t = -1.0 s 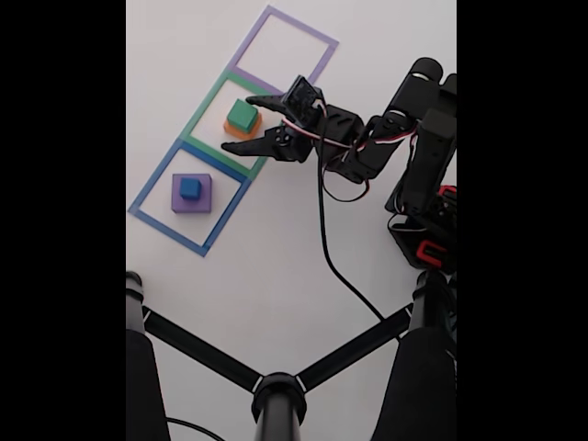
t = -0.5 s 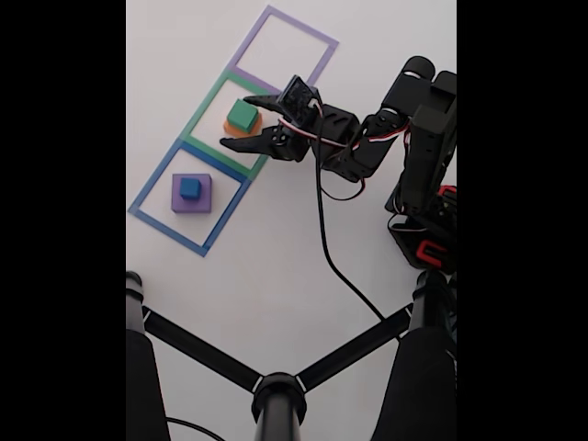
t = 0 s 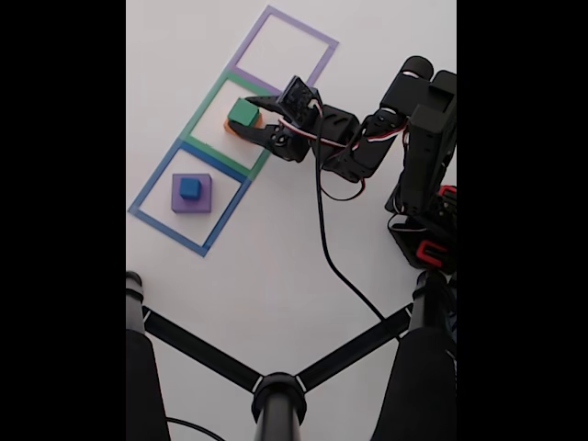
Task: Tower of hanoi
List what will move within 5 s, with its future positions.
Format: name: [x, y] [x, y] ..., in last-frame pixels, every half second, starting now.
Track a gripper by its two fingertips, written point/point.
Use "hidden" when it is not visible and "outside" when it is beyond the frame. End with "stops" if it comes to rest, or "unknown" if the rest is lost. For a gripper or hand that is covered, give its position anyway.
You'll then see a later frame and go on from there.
green cube: [243, 114] [244, 113] [248, 94] [276, 69] [327, 48] [332, 39] [313, 44] [301, 40] [290, 41] [287, 45] [284, 49]
black robot gripper: [245, 98]/[229, 122] [246, 98]/[229, 121] [252, 80]/[233, 106] [283, 57]/[260, 85] [337, 38]/[310, 65] [341, 31]/[315, 52] [322, 35]/[297, 51] [309, 30]/[284, 45] [298, 30]/[274, 45] [295, 34]/[271, 48] [291, 30]/[264, 47]

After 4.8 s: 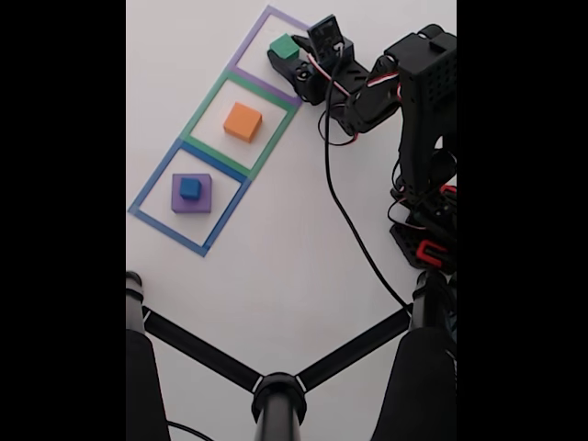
black robot gripper: [292, 36]/[268, 51] [289, 20]/[258, 41] [308, 23]/[275, 44] [323, 49]/[293, 76] [307, 91]/[285, 137] [273, 121]/[255, 172] [231, 148]/[221, 199] [215, 153]/[206, 209] [200, 158]/[192, 217] [190, 164]/[184, 222] [188, 171]/[182, 222]

